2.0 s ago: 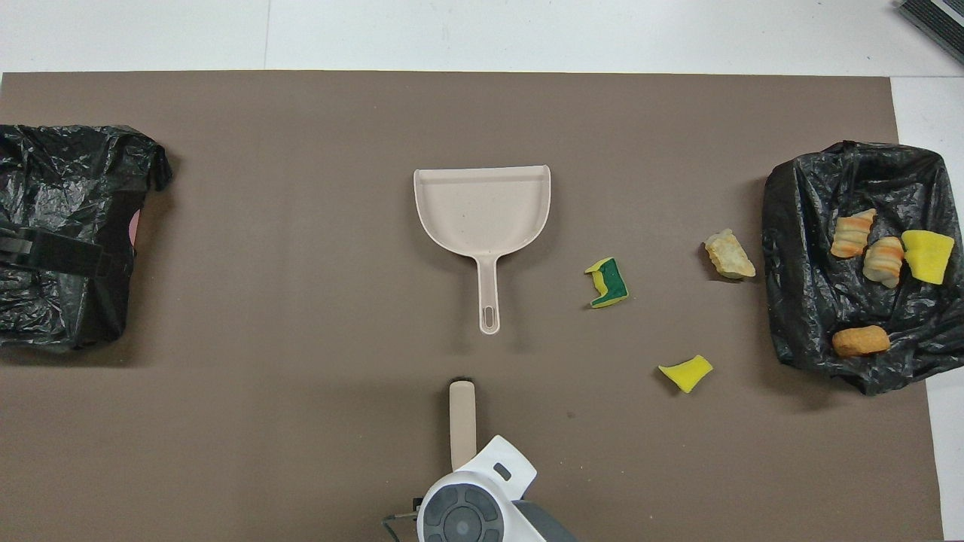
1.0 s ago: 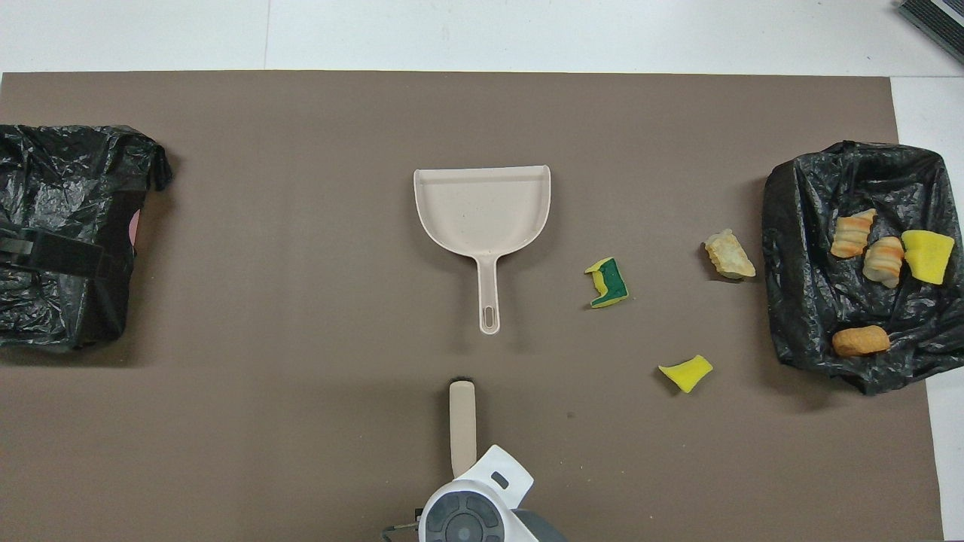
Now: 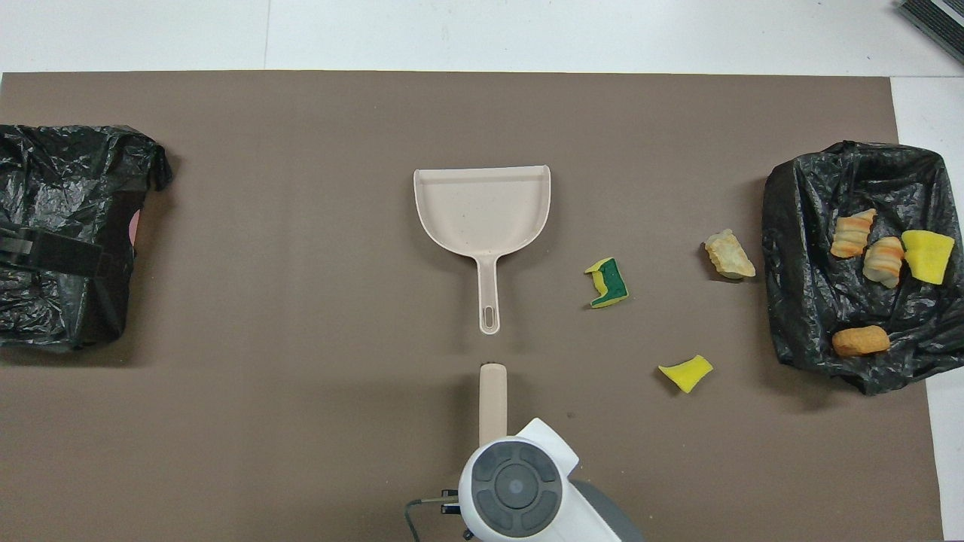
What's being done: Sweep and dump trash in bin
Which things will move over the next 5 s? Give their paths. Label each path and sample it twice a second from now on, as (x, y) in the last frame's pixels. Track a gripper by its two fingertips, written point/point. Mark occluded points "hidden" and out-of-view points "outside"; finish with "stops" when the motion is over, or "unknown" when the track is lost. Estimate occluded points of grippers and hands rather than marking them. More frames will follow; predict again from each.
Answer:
beige dustpan: (484, 226) (484, 226) (484, 226) (484, 226) (484, 226) (484, 226) (484, 226) (483, 226) (474, 232) (452, 255) (457, 263)
beige hand brush: (493, 459) (587, 436) (700, 362) (775, 296) (745, 293) (690, 309) (672, 313) (678, 313) (716, 355) (733, 420) (714, 425)
green and yellow sponge piece: (607, 282) (607, 282) (607, 282) (607, 282) (607, 282) (607, 282) (583, 292) stops
pale bread piece: (729, 254) (729, 254) (729, 254) (728, 254) (713, 259) (654, 279) (621, 292) stops
left gripper: (102, 248)/(99, 274) (143, 235)/(139, 259) (344, 228)/(340, 250) (465, 245)/(462, 267) (518, 259)/(514, 275) (498, 274)/(485, 277) (494, 277)/(479, 277) (493, 278)/(478, 277) (472, 284)/(458, 282) (414, 294)/(405, 283) (410, 296)/(404, 283)
right gripper: (485, 494)/(500, 494) (579, 466)/(595, 466) (695, 391)/(710, 389) (775, 325)/(791, 322) (749, 321)/(764, 315) (698, 337)/(712, 330) (681, 341)/(695, 334) (686, 342)/(700, 335) (713, 385)/(728, 383) (726, 450)/(741, 450) (703, 454)/(718, 456)

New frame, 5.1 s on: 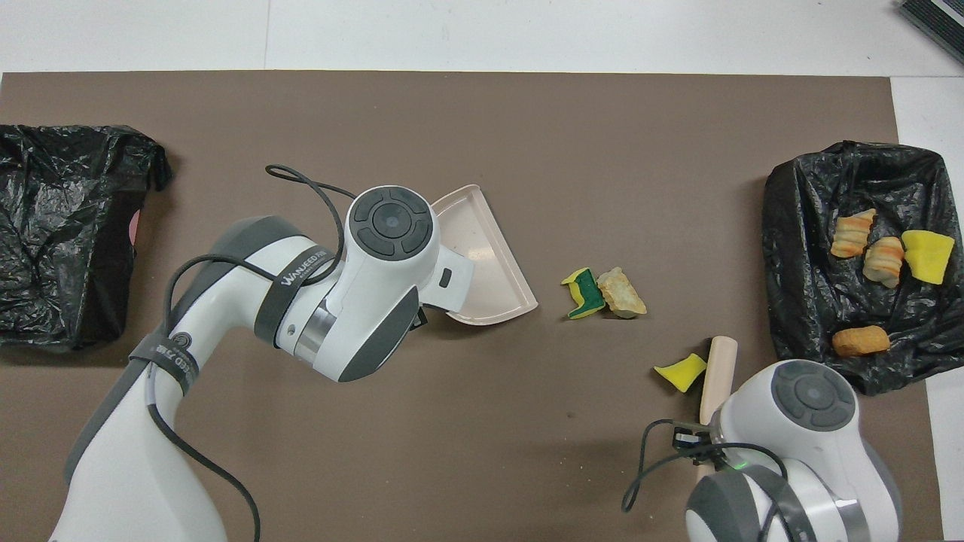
beige dustpan: (459, 265) (473, 276) (484, 298) (486, 309) (484, 313) (482, 314) (469, 309) (457, 305) (424, 292) (372, 271) (283, 259)
beige hand brush: (709, 425) (671, 406) (619, 381) (589, 368) (576, 363) (623, 315) (555, 333) (555, 344) (562, 379) (525, 421) (494, 433)
green and yellow sponge piece: (583, 292) (583, 292) (551, 288) (514, 291) (479, 297) (473, 299) (454, 291) (442, 285) (410, 271) (359, 249) (272, 237)
yellow sponge scrap: (682, 370) (648, 364) (594, 343) (542, 339) (496, 347) (491, 349) (474, 347) (462, 343) (425, 330) (372, 311) (286, 301)
pale bread piece: (621, 292) (621, 292) (588, 278) (568, 273) (561, 277) (562, 277) (497, 298) (480, 298) (449, 287) (398, 267) (313, 254)
left gripper: (411, 297)/(405, 283) (420, 300)/(416, 286) (430, 319)/(426, 306) (432, 329)/(429, 316) (428, 331)/(425, 318) (427, 332)/(424, 319) (412, 328)/(409, 314) (398, 321)/(396, 307) (360, 304)/(359, 290) (302, 280)/(301, 266) (203, 271)/(202, 257)
right gripper: (697, 453)/(712, 456) (659, 434)/(674, 437) (609, 410)/(624, 411) (583, 398)/(598, 397) (576, 393)/(591, 390) (625, 345)/(640, 341) (558, 363)/(573, 358) (558, 374)/(573, 370) (564, 409)/(579, 405) (524, 452)/(539, 449) (490, 466)/(505, 463)

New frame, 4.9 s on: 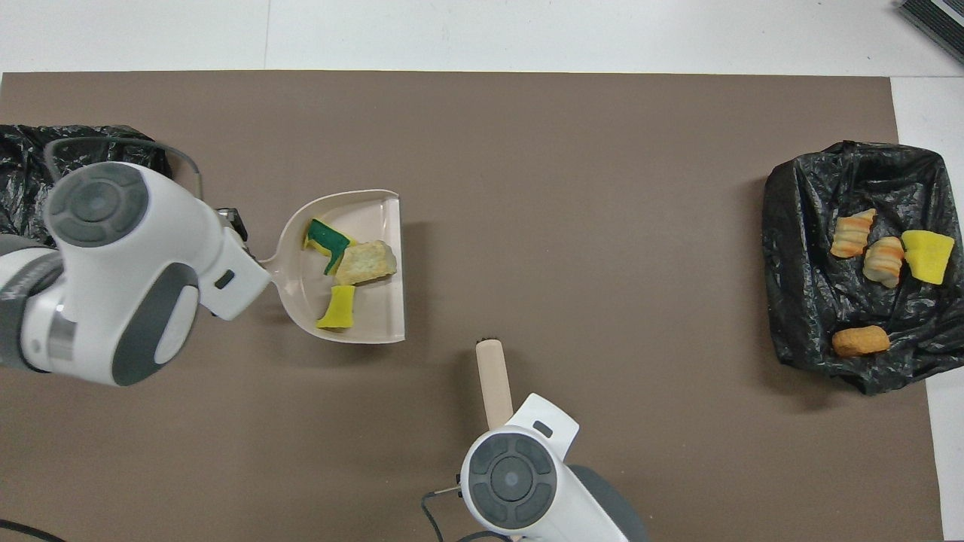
beige dustpan: (337, 267) (136, 241) (0, 233) (0, 233) hidden hidden hidden hidden hidden hidden (50, 200)
beige hand brush: (503, 431) (475, 437) stops
green and yellow sponge piece: (327, 244) (126, 220) (0, 214) hidden hidden hidden (12, 224) (15, 226) hidden hidden hidden
yellow sponge scrap: (337, 307) (178, 288) hidden hidden hidden hidden hidden hidden hidden hidden (0, 280)
pale bread piece: (366, 262) (164, 234) (8, 223) (10, 230) (66, 244) (66, 244) (66, 244) (66, 244) (66, 244) (66, 244) hidden
left gripper: (264, 274)/(264, 260) (75, 265)/(74, 250) outside outside outside outside outside outside outside outside outside
right gripper: (500, 464)/(515, 461) (470, 457)/(482, 460) (481, 399)/(483, 419) (594, 334)/(601, 356) (729, 283)/(740, 306) (843, 261)/(849, 284) (840, 243)/(843, 268) stops

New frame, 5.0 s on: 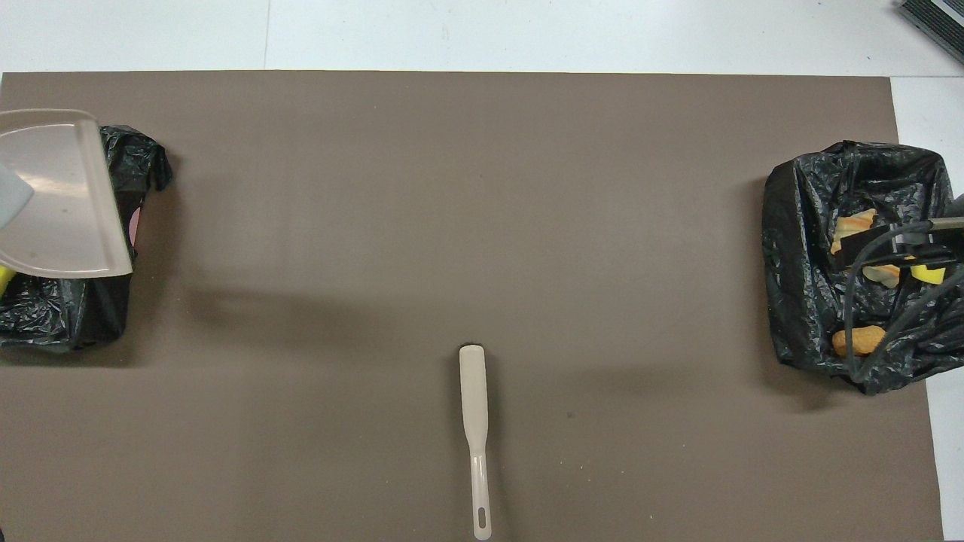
beige dustpan: (41, 200) (134, 198) (344, 181) (426, 200) (456, 203) (481, 214) stops
left gripper: outside (57, 236)/(50, 221) (309, 249)/(295, 241) (420, 263)/(405, 260) (459, 263)/(444, 262) (495, 266)/(474, 266) (480, 254)/(454, 258) (419, 229)/(417, 248) (318, 241)/(316, 265) (143, 244)/(140, 269) (94, 248)/(89, 274)

